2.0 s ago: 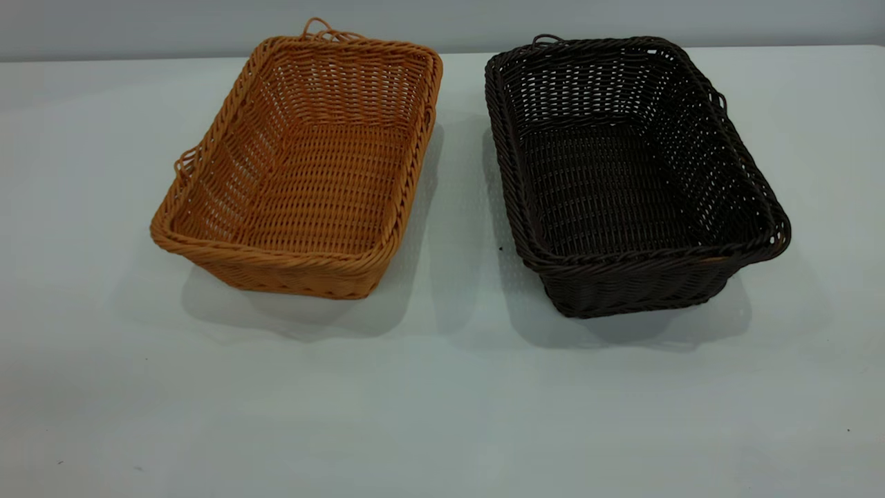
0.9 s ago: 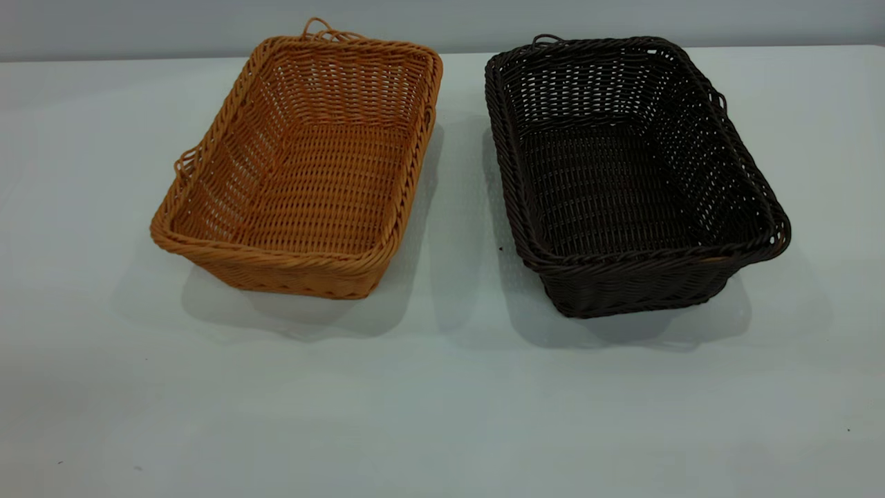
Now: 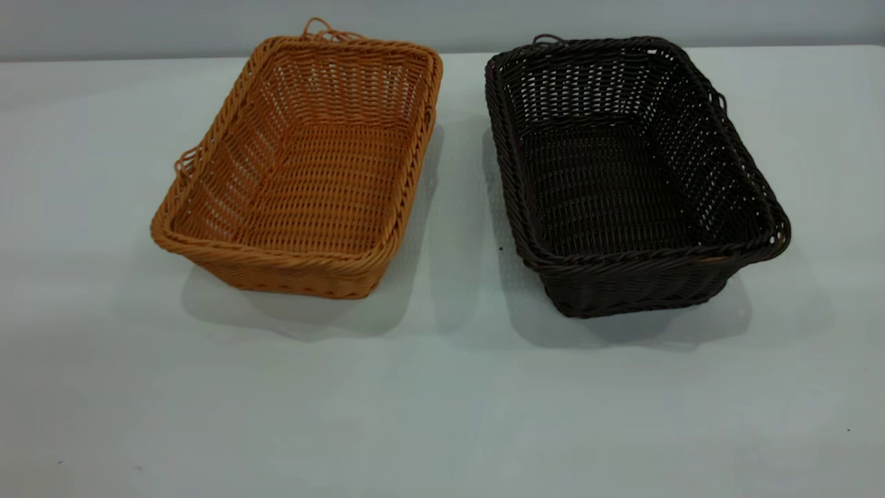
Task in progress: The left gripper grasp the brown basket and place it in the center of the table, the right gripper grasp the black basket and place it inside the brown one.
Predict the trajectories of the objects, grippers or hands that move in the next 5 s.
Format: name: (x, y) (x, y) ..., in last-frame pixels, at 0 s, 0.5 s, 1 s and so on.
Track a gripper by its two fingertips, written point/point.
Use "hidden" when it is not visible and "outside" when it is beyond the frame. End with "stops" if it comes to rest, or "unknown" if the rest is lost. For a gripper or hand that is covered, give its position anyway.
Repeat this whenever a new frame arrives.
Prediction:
black wicker basket: (629, 174) (629, 174) (629, 174) (629, 174) (629, 174) (629, 174) (629, 174) (629, 174) (629, 174) (623, 152) (616, 130)
robot's left gripper: outside outside outside outside outside (33, 13)/(94, 9) (121, 58)/(172, 54) (184, 106)/(227, 105) (206, 145)/(247, 145) (222, 160)/(260, 161) (237, 153)/(243, 153)
robot's right gripper: outside outside (638, 221)/(705, 254) (543, 225)/(584, 296) (574, 248)/(606, 311) (598, 269)/(623, 328) (629, 264)/(651, 317) (640, 262)/(662, 314) (658, 257)/(680, 306) (641, 256)/(664, 300) (659, 270)/(663, 278)

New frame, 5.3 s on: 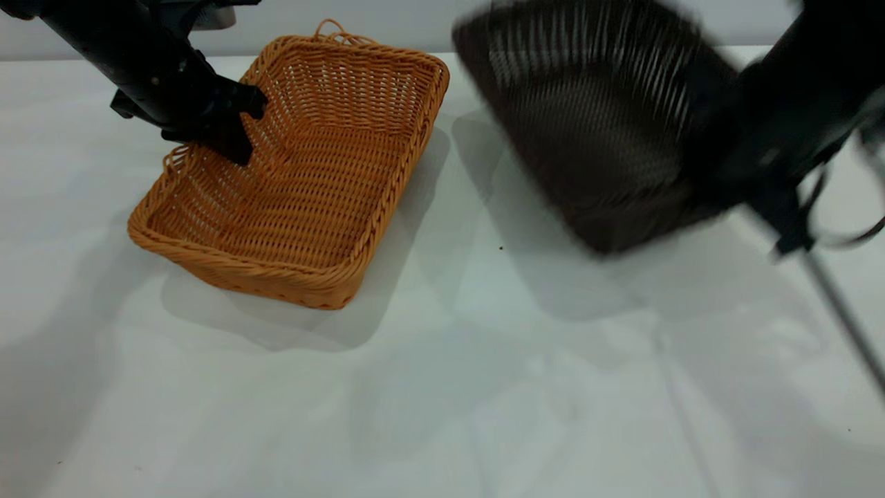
brown wicker basket: (295, 170) (368, 199) (400, 221) stops
black wicker basket: (613, 118) (633, 36) (650, 7) (705, 5) (696, 11) (488, 49) (421, 128) (397, 173) (400, 184) stops
robot's left gripper: (237, 153)/(243, 153) (342, 139)/(345, 144) (420, 151)/(420, 157) (423, 137)/(424, 168) outside/(448, 27) outside outside outside outside outside outside
robot's right gripper: (692, 194)/(696, 202) (753, 64)/(759, 72) outside/(762, 5) outside/(798, 0) outside (627, 54)/(634, 60) (540, 160)/(548, 164) (556, 163)/(568, 167) (536, 150)/(593, 164) outside outside

